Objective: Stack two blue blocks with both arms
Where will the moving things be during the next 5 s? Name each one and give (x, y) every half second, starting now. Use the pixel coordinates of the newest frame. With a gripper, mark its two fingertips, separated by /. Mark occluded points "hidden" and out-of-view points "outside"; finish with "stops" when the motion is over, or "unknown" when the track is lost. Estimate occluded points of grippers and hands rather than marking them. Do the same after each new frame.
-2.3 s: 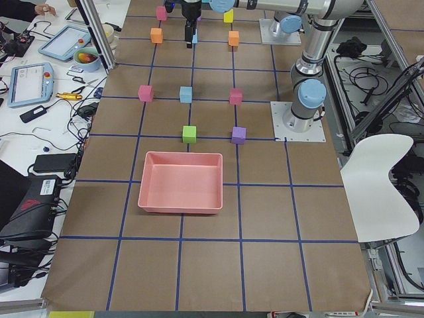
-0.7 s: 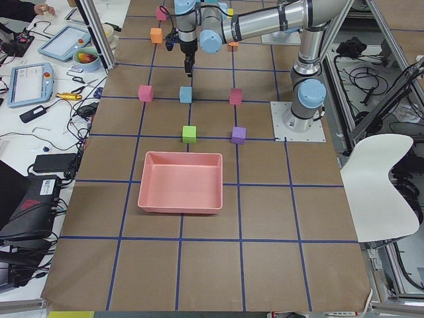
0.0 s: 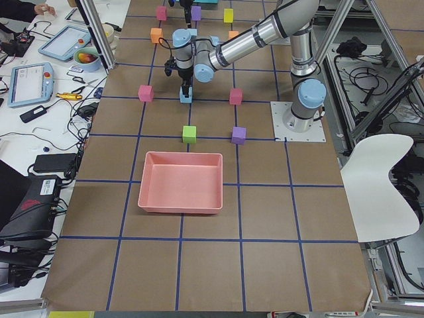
light blue block: (186, 95) (186, 95) (186, 94) (185, 94) (181, 90) (176, 84) (172, 82) (167, 81) (161, 80) (160, 79) (161, 74)
light blue block: (192, 36) (192, 36) (192, 35) (189, 34) hidden hidden (158, 59) hidden hidden hidden hidden
robot's left gripper: (187, 97)/(189, 85) (186, 101)/(187, 90) (184, 100)/(185, 92) (184, 99)/(185, 92) (180, 96)/(181, 89) (175, 88)/(176, 81) (170, 87)/(171, 80) (163, 85)/(165, 79) (159, 85)/(161, 78) stops
robot's right gripper: (190, 28)/(190, 18) (190, 35)/(190, 26) (192, 39)/(192, 31) (189, 37)/(189, 31) (172, 35)/(174, 29) (161, 51)/(163, 45) (159, 60)/(162, 55) (159, 63)/(161, 58) (159, 66)/(161, 60) (158, 65)/(161, 56) (159, 44)/(163, 35)

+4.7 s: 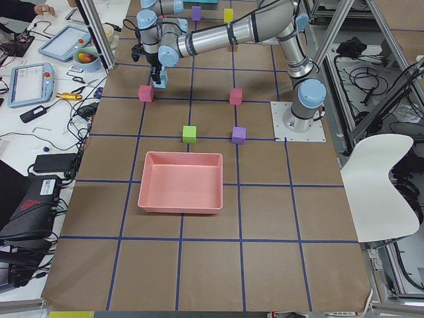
light blue block: (160, 79) (161, 72) (161, 65) (159, 57) stops
robot's left gripper: (159, 84)/(160, 77) (162, 80)/(163, 73) (159, 67)/(160, 60) (158, 60)/(158, 53) (157, 56)/(157, 50) (157, 57)/(157, 51) (157, 58)/(158, 52) (156, 59)/(157, 53) (157, 60)/(157, 54) (157, 59)/(157, 50) (155, 48)/(156, 37)
robot's right gripper: (157, 61)/(161, 52) (162, 34)/(167, 25) (182, 12)/(185, 4) (202, 4)/outside (204, 1)/outside outside outside stops

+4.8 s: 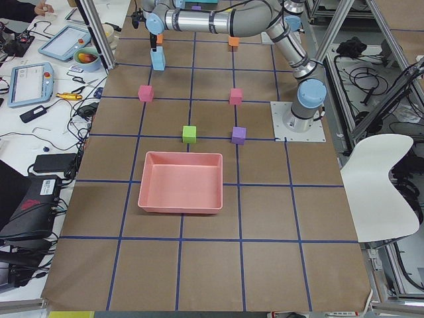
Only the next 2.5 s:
robot's left gripper: (155, 51)/(155, 41) (155, 47)/(159, 36) (165, 45)/(171, 33) (195, 44)/(200, 32) (198, 50)/(202, 38) (191, 50)/(194, 38)

